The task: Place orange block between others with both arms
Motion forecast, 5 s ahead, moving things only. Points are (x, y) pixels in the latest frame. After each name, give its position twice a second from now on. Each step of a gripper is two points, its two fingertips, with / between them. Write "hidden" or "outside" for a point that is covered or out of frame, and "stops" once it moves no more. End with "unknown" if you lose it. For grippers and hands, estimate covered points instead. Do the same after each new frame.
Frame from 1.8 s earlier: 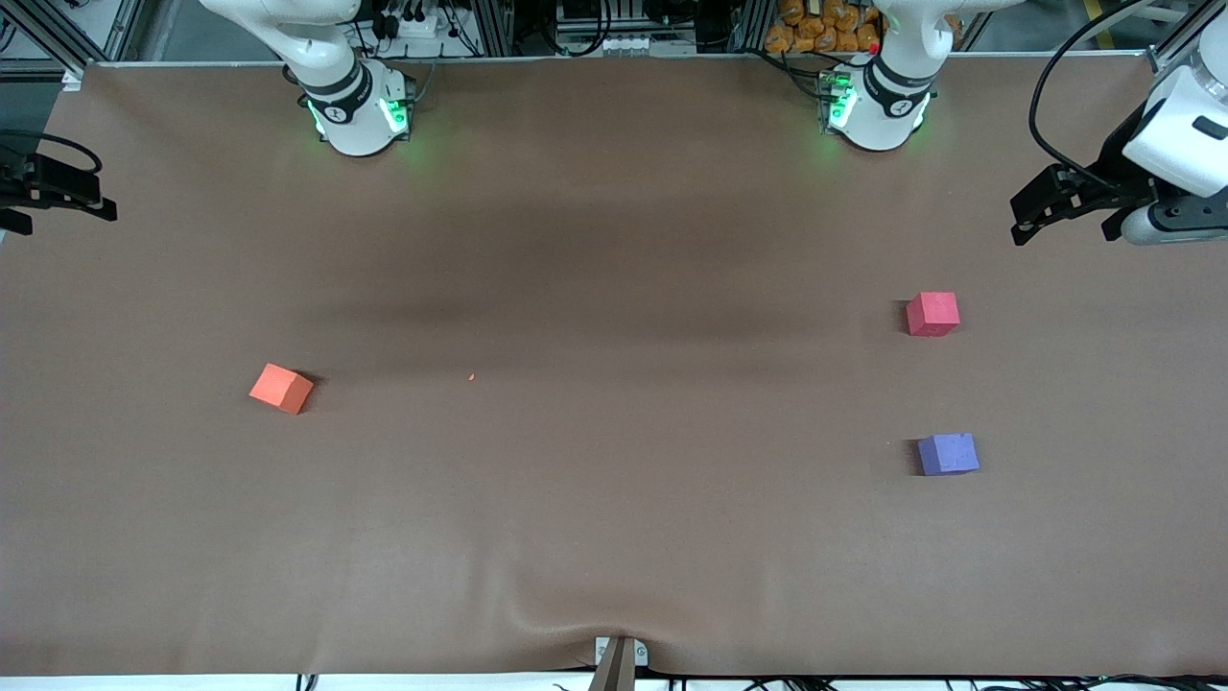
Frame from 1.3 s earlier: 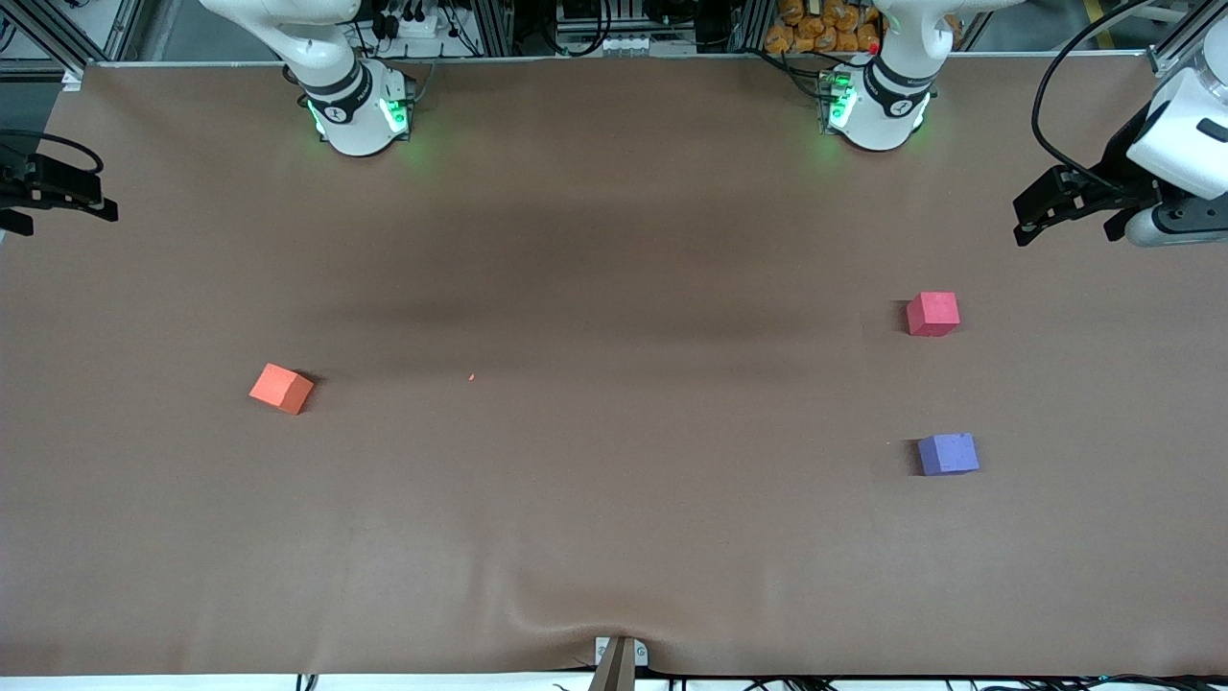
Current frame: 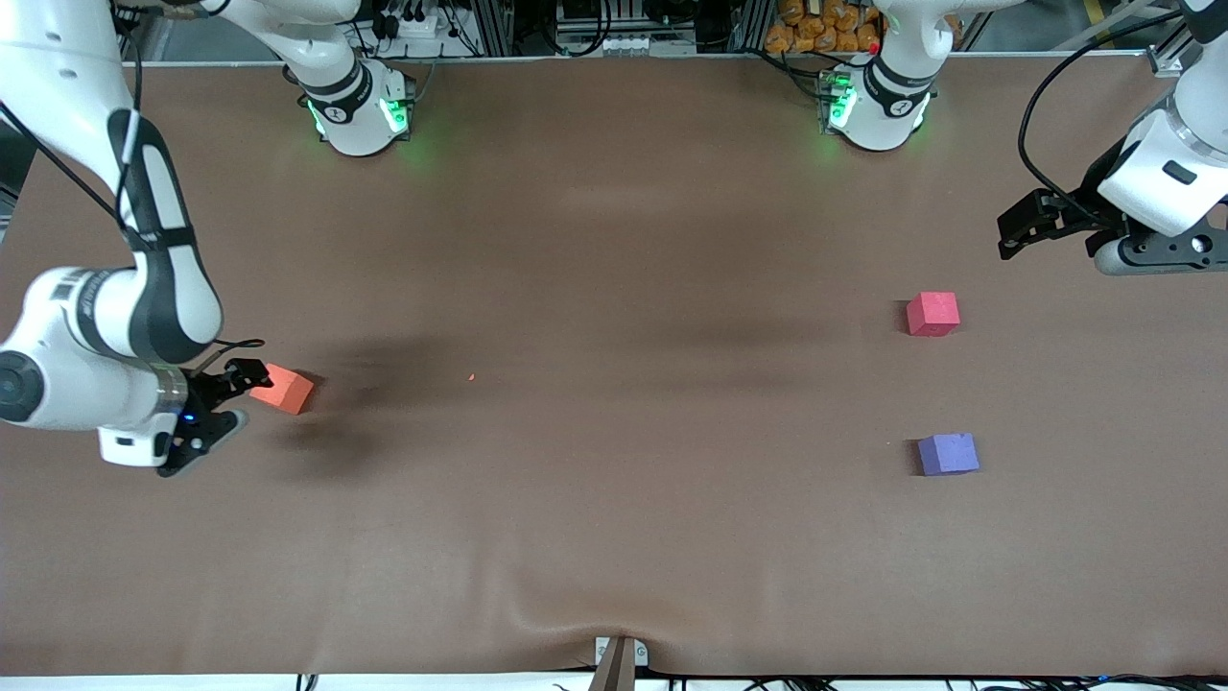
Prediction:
orange block: (282, 388) (282, 388) (282, 388) (284, 388) (302, 396) (347, 416) (472, 384) (599, 350) (657, 339) (667, 341) (670, 342)
robot's left gripper: (1006, 253)/(1086, 249) (1005, 253)/(1085, 250) (1004, 253)/(1083, 250) (1004, 253)/(1082, 250) (1005, 257)/(1083, 253) (1005, 258)/(1084, 254) (1005, 258)/(1084, 254) (1005, 258)/(1084, 254) (997, 258)/(1075, 255) (937, 288)/(1011, 291) (794, 328)/(857, 323)
robot's right gripper: (222, 418)/(265, 383) (243, 424)/(275, 380) (260, 415)/(288, 372) (270, 406)/(295, 364) (267, 414)/(286, 385) (332, 422)/(355, 399) (544, 360)/(574, 351) (628, 338)/(657, 334) (635, 334)/(666, 328) (616, 338)/(665, 330) (415, 281)/(476, 270)

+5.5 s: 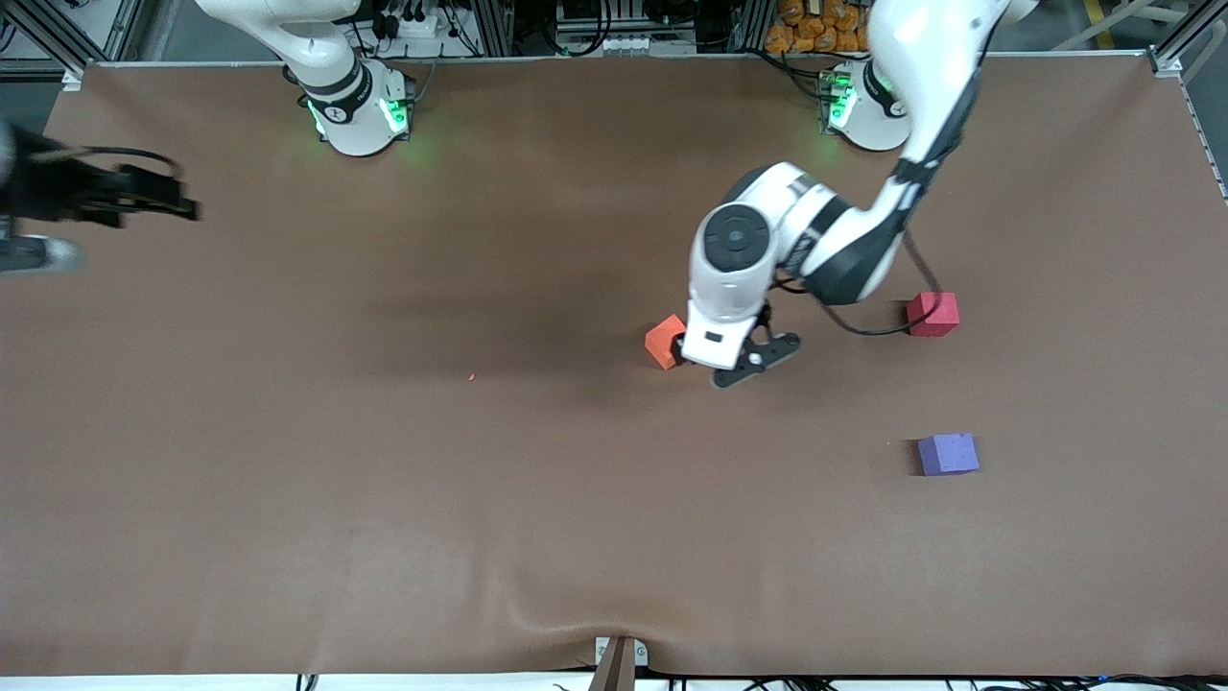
orange block: (670, 342) (670, 342) (670, 342) (712, 379) (812, 388) (918, 379) (937, 384) (951, 386) (947, 386) stops
robot's left gripper: (693, 358)/(741, 332) (656, 354)/(695, 323) (654, 357)/(688, 329) (696, 391)/(720, 370) (805, 395)/(836, 379) (916, 386)/(950, 377) (946, 395)/(978, 390) (944, 391)/(976, 388) (937, 393)/(968, 390) stops
robot's right gripper: (125, 219)/(195, 211) (50, 234)/(128, 221) (28, 241)/(109, 227) (25, 240)/(107, 227) (26, 240)/(108, 226) (37, 241)/(119, 226) (33, 240)/(116, 225) (29, 215)/(112, 199) (41, 198)/(122, 181) stops

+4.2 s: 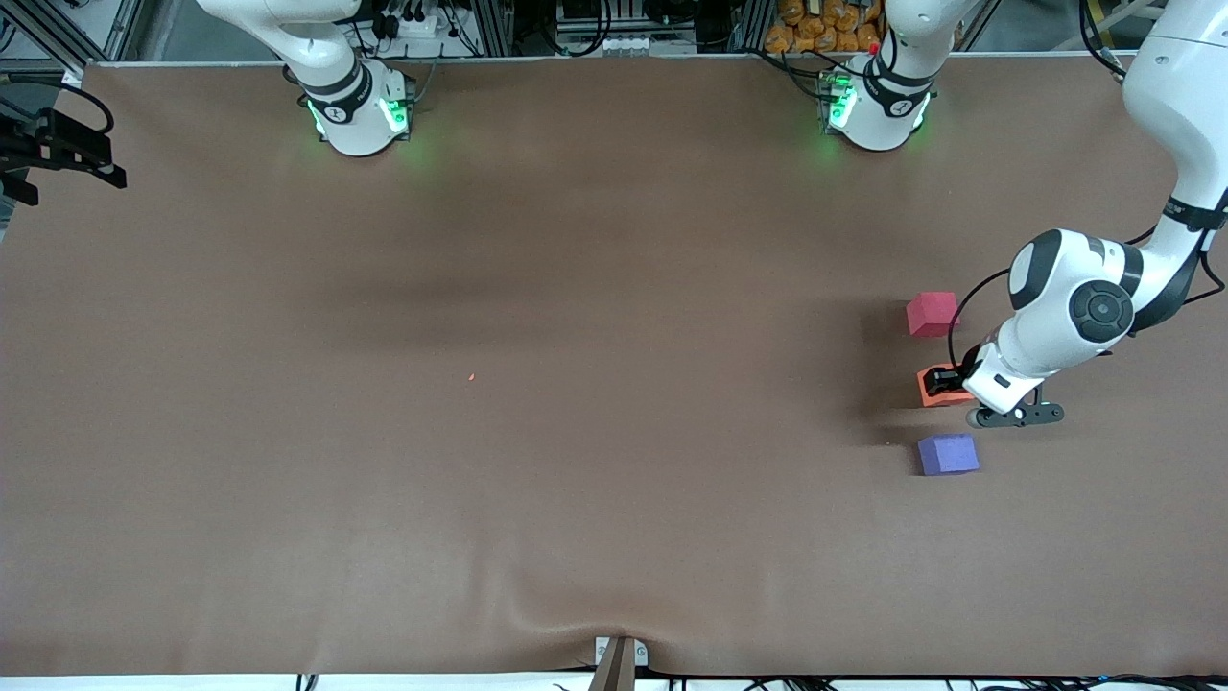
robot's left gripper: (933, 392)/(964, 389) (929, 394)/(959, 392) (929, 395)/(959, 392) (923, 405)/(972, 399) (933, 411)/(988, 403) (990, 375)/(1061, 360) (1052, 330)/(1130, 313) (1081, 309)/(1165, 292) (1084, 295)/(1171, 283) (1118, 274)/(1201, 267) (1100, 249)/(1181, 239)

